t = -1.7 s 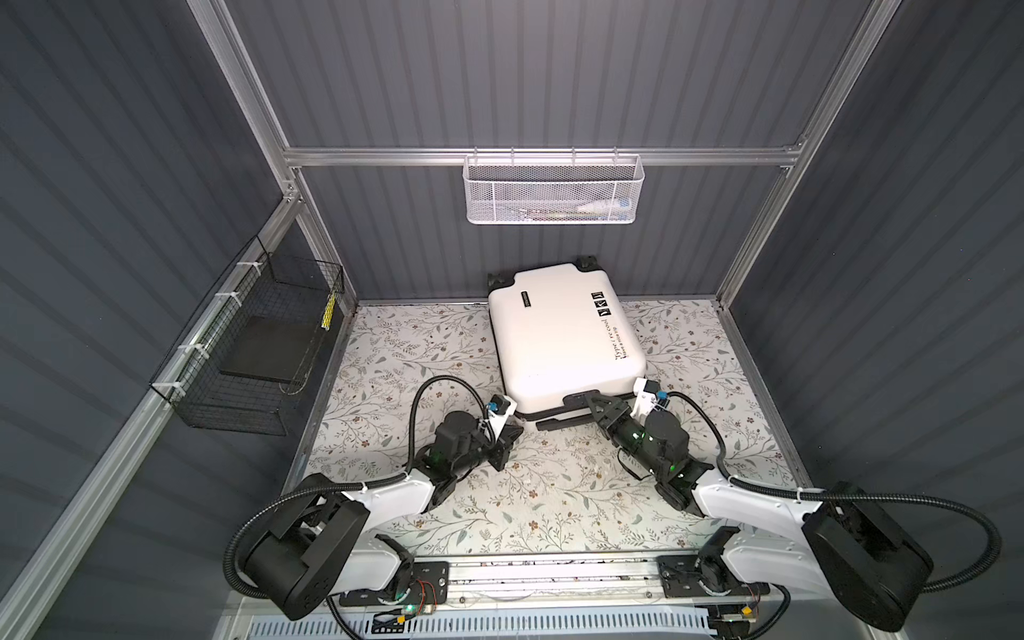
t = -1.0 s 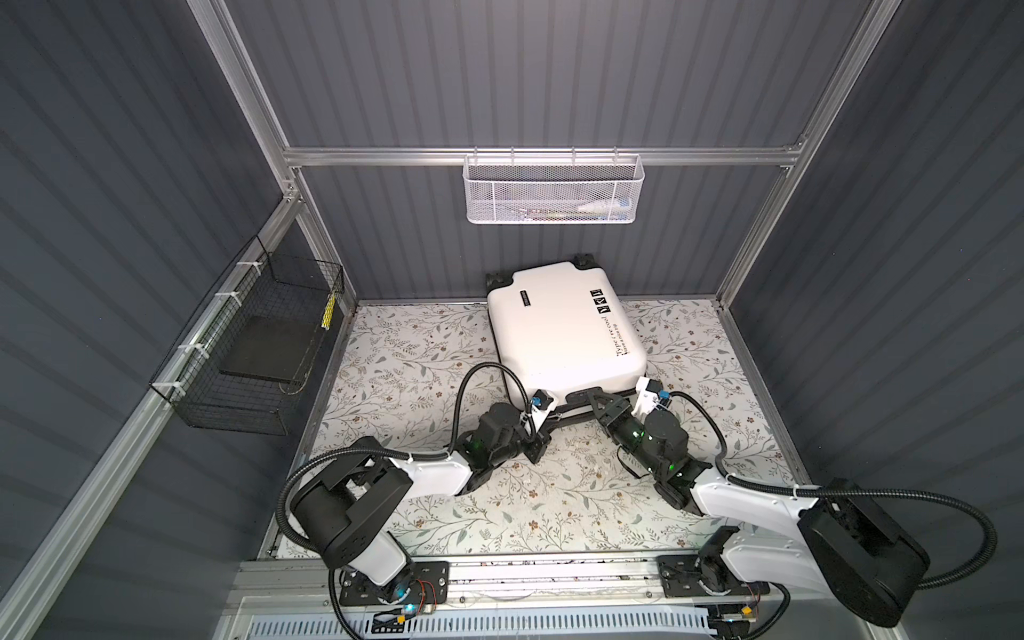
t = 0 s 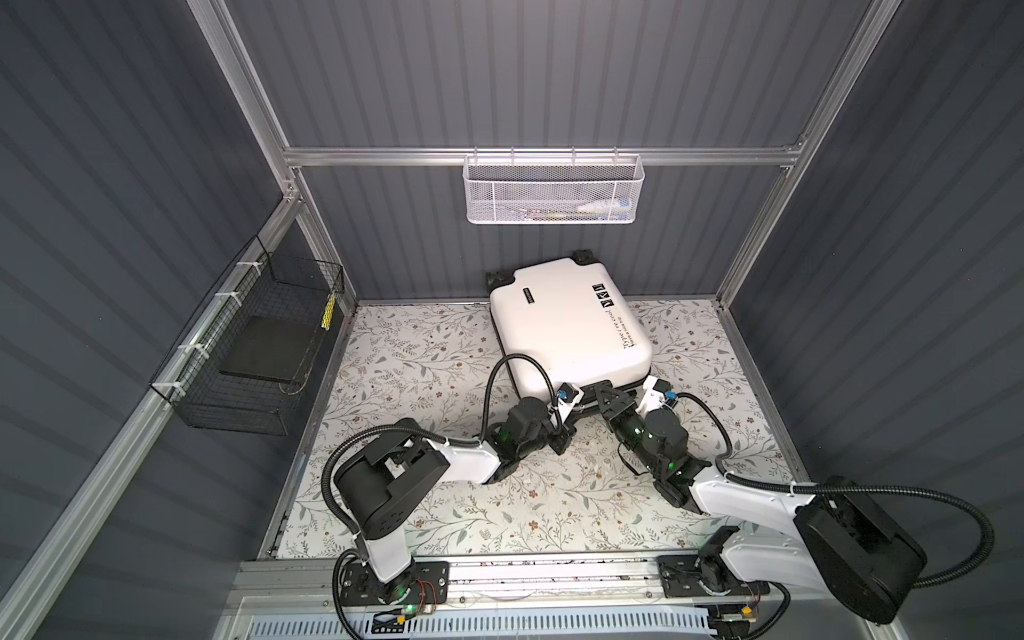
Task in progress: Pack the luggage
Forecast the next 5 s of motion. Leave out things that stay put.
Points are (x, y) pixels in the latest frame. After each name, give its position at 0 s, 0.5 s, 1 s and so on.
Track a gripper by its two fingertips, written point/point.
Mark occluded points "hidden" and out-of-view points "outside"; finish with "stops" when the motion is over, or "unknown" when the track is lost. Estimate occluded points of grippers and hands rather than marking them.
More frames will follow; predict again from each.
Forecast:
white hard-shell suitcase: (570, 336) (571, 341) (573, 346) (574, 347) (566, 349) (554, 352) (549, 354) (544, 355) (539, 358) (532, 362) (526, 366)
robot's left gripper: (581, 416)/(581, 417) (580, 426)/(580, 426) (577, 429)/(577, 430) (577, 430)/(577, 431) (579, 429)/(580, 429) (587, 432)/(587, 433) (589, 436)/(589, 437) (605, 433)/(605, 434) (612, 427)/(613, 428) (605, 433)/(606, 433) (603, 438)/(603, 439)
robot's right gripper: (596, 386)/(599, 392) (632, 377)/(636, 387) (692, 365)/(695, 382) (657, 359)/(659, 369) (642, 361)/(644, 368) (622, 372)/(624, 378) (616, 379)/(618, 384) (610, 381)/(612, 385) (603, 384)/(605, 388) (598, 390)/(602, 396) (616, 402)/(620, 408)

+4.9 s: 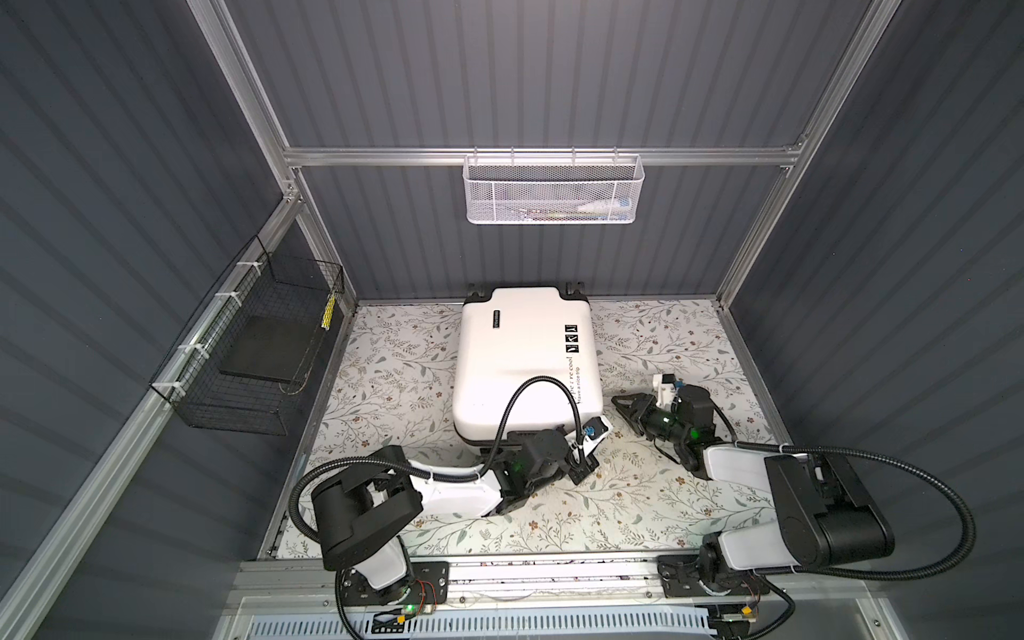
robot's right gripper: (614, 399)/(618, 405) (608, 417)/(610, 420) (608, 415)/(610, 414) (602, 421)/(603, 420) (603, 426)/(604, 425) (603, 432)/(604, 432) (604, 433)/(604, 433) (609, 434)/(610, 435) (620, 431)/(624, 434) (631, 418)/(644, 419) (602, 440)/(620, 435)

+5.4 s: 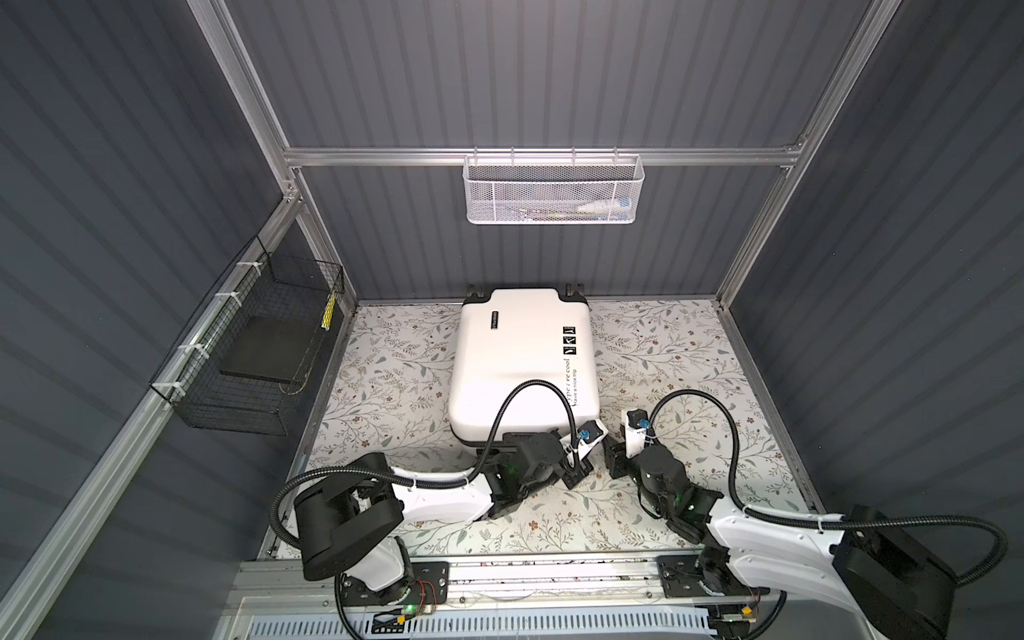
robot's right gripper: (600, 430)/(618, 425) (596, 431)/(613, 426) (596, 428)/(610, 422) (600, 420)/(600, 420) (601, 425)/(601, 425) (599, 444)/(599, 444) (604, 446)/(619, 442) (595, 440)/(611, 434) (598, 429)/(612, 424) (599, 421)/(605, 419) (600, 420)/(600, 420)

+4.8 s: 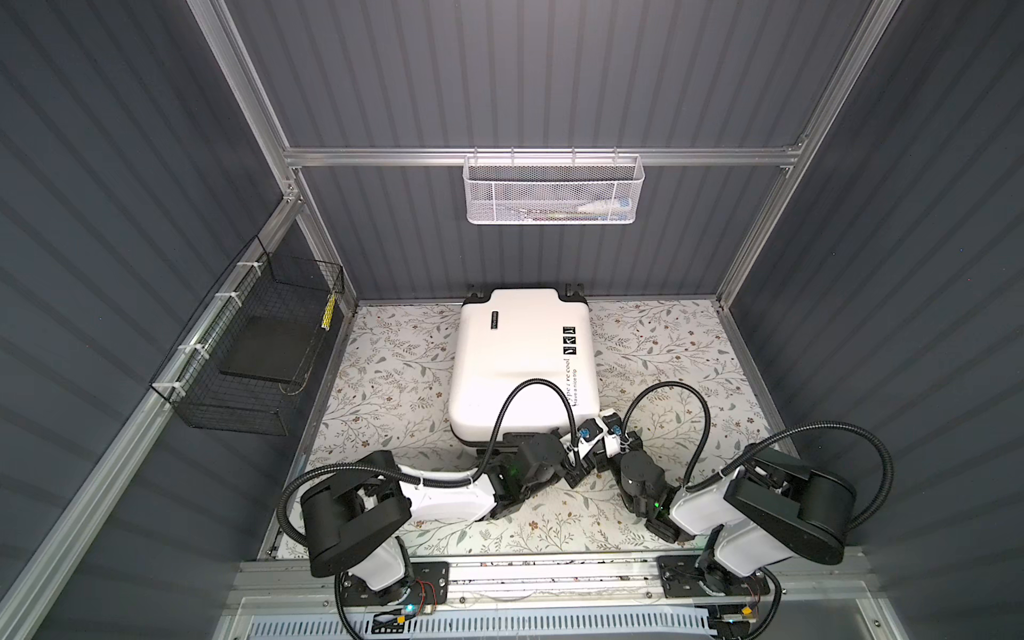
robot's left gripper: (598, 440)/(599, 440) (598, 440)/(599, 441) (598, 441)/(599, 441) (599, 442)/(600, 442) (599, 442)/(600, 443) (599, 446)/(599, 446) (599, 445)/(599, 446) (598, 446)/(599, 446) (597, 444)/(598, 445) (583, 421)/(614, 459) (553, 400)/(592, 432)
robot's right gripper: (599, 419)/(600, 419) (601, 425)/(601, 425) (600, 430)/(600, 430) (600, 438)/(600, 438) (599, 444)/(599, 444) (598, 451)/(598, 451) (592, 464)/(592, 464) (592, 466)/(592, 466) (597, 477)/(612, 470) (622, 452)/(646, 454) (632, 435)/(658, 441)

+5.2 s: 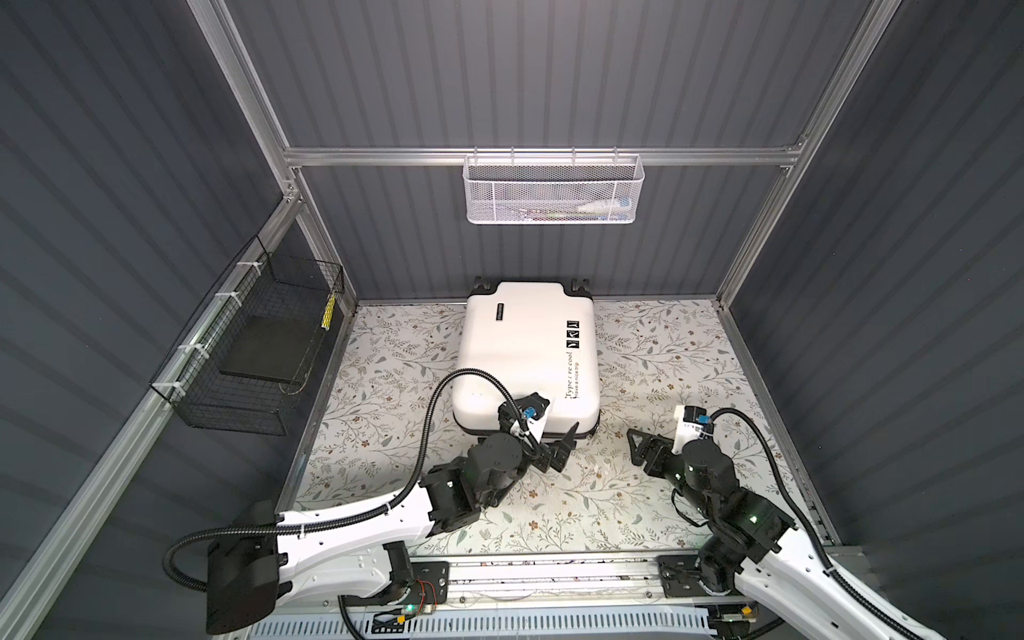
robot's left gripper: (533, 397)/(575, 423) (475, 379)/(522, 391) (467, 379)/(514, 389) (467, 380)/(515, 389) (471, 381)/(518, 391) (472, 381)/(519, 391) (457, 375)/(505, 383) (373, 355)/(419, 346) (368, 379)/(409, 369) (386, 397)/(424, 390) (400, 392)/(437, 390)
robot's right gripper: (628, 430)/(655, 436) (599, 427)/(624, 428) (600, 427)/(624, 430) (610, 436)/(632, 441) (599, 422)/(618, 428) (605, 447)/(623, 453) (615, 433)/(637, 441) (659, 366)/(686, 383) (678, 355)/(712, 375) (675, 384)/(713, 395) (668, 379)/(706, 382)

